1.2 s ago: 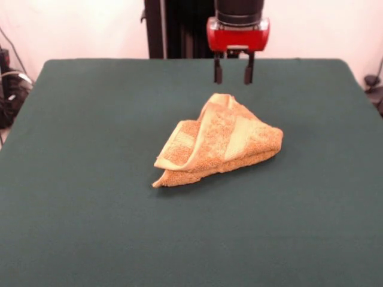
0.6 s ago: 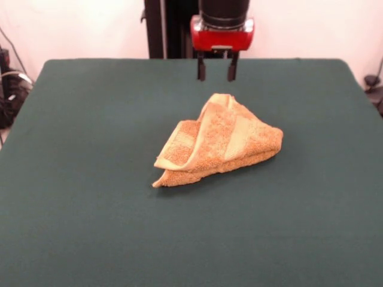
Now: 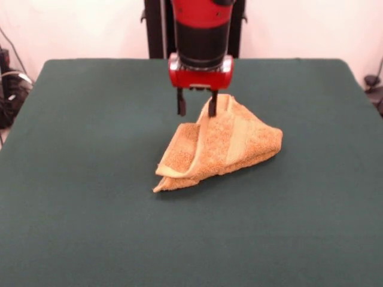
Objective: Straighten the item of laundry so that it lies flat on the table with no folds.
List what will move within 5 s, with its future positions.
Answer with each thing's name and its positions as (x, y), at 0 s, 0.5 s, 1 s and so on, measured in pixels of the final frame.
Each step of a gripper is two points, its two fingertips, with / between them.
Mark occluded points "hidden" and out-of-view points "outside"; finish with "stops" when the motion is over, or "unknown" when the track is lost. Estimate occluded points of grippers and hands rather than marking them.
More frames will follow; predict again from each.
orange towel: (217, 143) (218, 145) (220, 148) (220, 149) (221, 149) (221, 149) (222, 150) (220, 146) stops
gripper: (211, 117)/(189, 116) (215, 133)/(194, 132) (218, 139)/(197, 138) (219, 140)/(198, 139) (216, 141)/(213, 140) (215, 141)/(215, 141) (215, 138)/(215, 138) (218, 112)/(218, 112) (224, 109)/(224, 109) (233, 106)/(233, 106) (224, 70)/(224, 70)

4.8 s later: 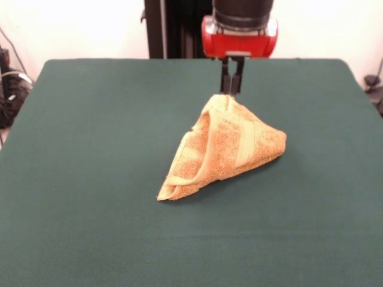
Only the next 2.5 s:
gripper: (231, 88)/(231, 88) (205, 53)/(201, 52) (208, 67)/(177, 63) (199, 92)/(167, 87) (206, 113)/(178, 109) (216, 122)/(191, 119)

